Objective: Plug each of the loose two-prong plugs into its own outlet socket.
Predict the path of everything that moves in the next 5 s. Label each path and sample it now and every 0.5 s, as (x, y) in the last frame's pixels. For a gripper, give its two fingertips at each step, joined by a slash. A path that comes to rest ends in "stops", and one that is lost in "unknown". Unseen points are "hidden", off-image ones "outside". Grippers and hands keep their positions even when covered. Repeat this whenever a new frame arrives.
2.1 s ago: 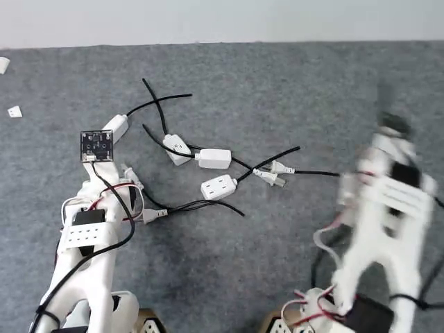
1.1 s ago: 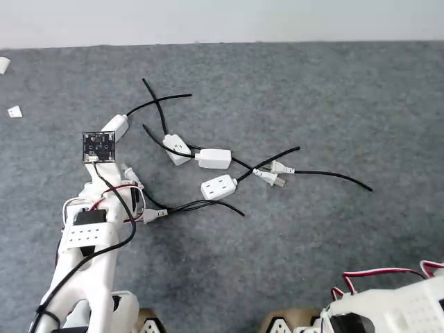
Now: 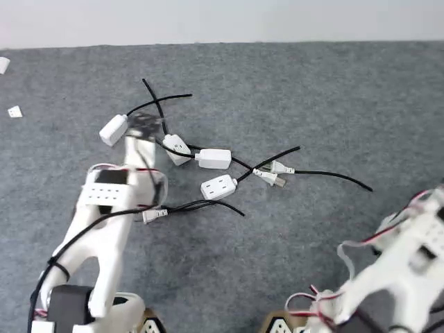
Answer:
white outlet socket with black cord: (228, 183) (228, 183) (228, 183) (228, 183) (227, 186) (226, 189) (224, 188) (228, 186) (223, 202) (217, 214) (212, 216)
white two-prong plug with black cord: (253, 170) (253, 170) (253, 170) (253, 170) (253, 172) (253, 175) (254, 171) (289, 168) (311, 181) (321, 191) (321, 191)
left gripper: (152, 187)/(139, 185) (204, 184)/(185, 171) (213, 189)/(194, 173) (221, 194)/(203, 176) (221, 200)/(205, 181) (221, 205)/(207, 187) (222, 205)/(207, 188) (234, 204)/(213, 194) (234, 217)/(211, 215) (230, 228)/(207, 229) (225, 229)/(202, 230)
right gripper: (393, 244)/(400, 251) (372, 257)/(380, 264) (370, 256)/(378, 262) (368, 255)/(376, 261) stops

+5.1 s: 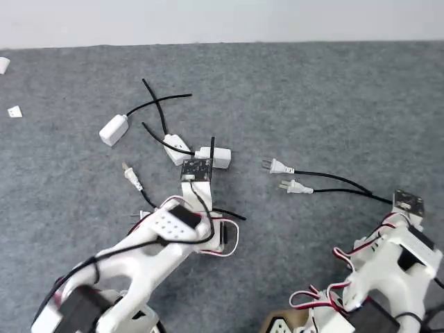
left gripper: (224, 230)/(201, 230) (234, 230)/(201, 229) (232, 220)/(193, 220) (192, 200)/(162, 216) (163, 196)/(140, 213) (154, 203)/(137, 213) (152, 205)/(137, 213) stops
right gripper: (366, 254)/(375, 260) (366, 254)/(375, 260) (366, 254)/(375, 260) (362, 247)/(372, 253) (346, 213)/(361, 220) (348, 195)/(361, 208) (352, 188)/(363, 202) (357, 184)/(366, 197) (367, 182)/(374, 195) (371, 183)/(377, 192) (374, 184)/(379, 193)

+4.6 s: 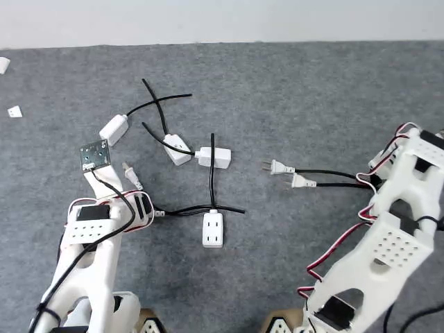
white two-prong plug with black cord: (325, 185) (327, 187) (306, 179) (307, 180) (308, 180) (308, 180) (308, 180) (308, 180) (294, 177) (277, 187) (274, 200)
right gripper: (372, 183)/(377, 191) (374, 185)/(379, 193) (350, 152)/(357, 158) (344, 149)/(359, 160) (312, 162)/(329, 177) (296, 171)/(313, 186) (291, 175)/(306, 190) (291, 177)/(302, 190) (281, 180)/(290, 188) (270, 195)/(281, 197) (268, 207)/(281, 207)

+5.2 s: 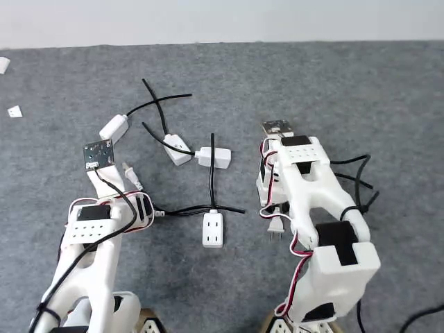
white two-prong plug with black cord: (275, 203) (275, 204) (275, 204) (275, 205) (275, 206) (257, 204) (227, 199) (197, 195) (205, 183) (202, 180) (181, 198)
left gripper: (152, 207)/(138, 214) (152, 207)/(138, 214) (152, 207)/(138, 214) (152, 207)/(138, 214) (152, 207)/(138, 214) (147, 211)/(134, 215) (139, 219)/(126, 218) (131, 226)/(119, 221) stops
right gripper: (269, 210)/(282, 209) (269, 210)/(287, 210) (271, 214)/(293, 213) (270, 218)/(290, 217) (269, 222)/(286, 221) (255, 222)/(270, 220) (230, 221)/(244, 216) (206, 220)/(218, 212) (212, 209)/(225, 201) (208, 205)/(221, 197) (189, 221)/(202, 211)

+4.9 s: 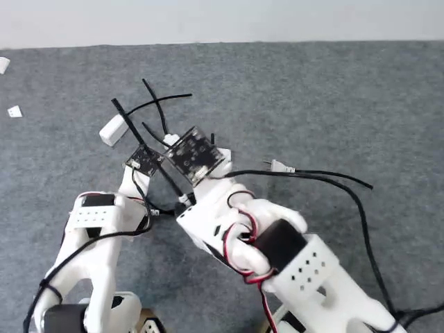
white outlet socket with black cord: (212, 218) (212, 218) (212, 218) (212, 218) (212, 218) (212, 218) (214, 218) (215, 225) (221, 238) (235, 247) (235, 248)
white two-prong plug with black cord: (182, 197) (179, 202) (191, 201) (214, 191) (214, 197) (213, 203) (215, 197) (217, 205) (220, 224) (230, 232) (230, 233)
left gripper: (130, 225)/(119, 219) (135, 241)/(123, 234) (139, 248)/(128, 239) (118, 229)/(105, 225) stops
right gripper: (190, 221)/(203, 210) (186, 223)/(198, 214) (194, 224)/(207, 216) (208, 215)/(222, 210) (207, 221)/(221, 215) (207, 226)/(221, 221) (210, 222)/(223, 217) (210, 230)/(224, 224) (213, 250)/(226, 241) (224, 257)/(237, 248) (224, 259)/(237, 249)

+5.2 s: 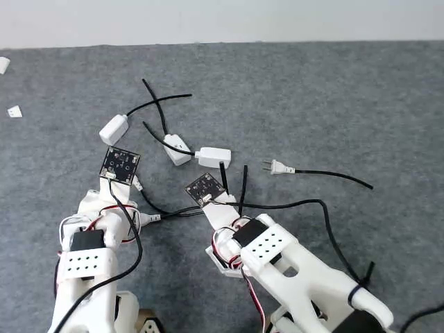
white outlet socket with black cord: (235, 248) (248, 256) (283, 256) (300, 254) (301, 254) (301, 254) (301, 253) (299, 250) hidden hidden hidden
white two-prong plug with black cord: (230, 233) (261, 243) (309, 246) (332, 244) (334, 243) (334, 243) (334, 243) (332, 240) hidden hidden hidden
right gripper: (224, 259)/(238, 249) (258, 239)/(276, 233) (317, 234)/(336, 233) (313, 256)/(333, 248) (305, 258)/(325, 245) (295, 263)/(315, 248) (306, 270)/(324, 255) (306, 266)/(321, 254) outside outside outside

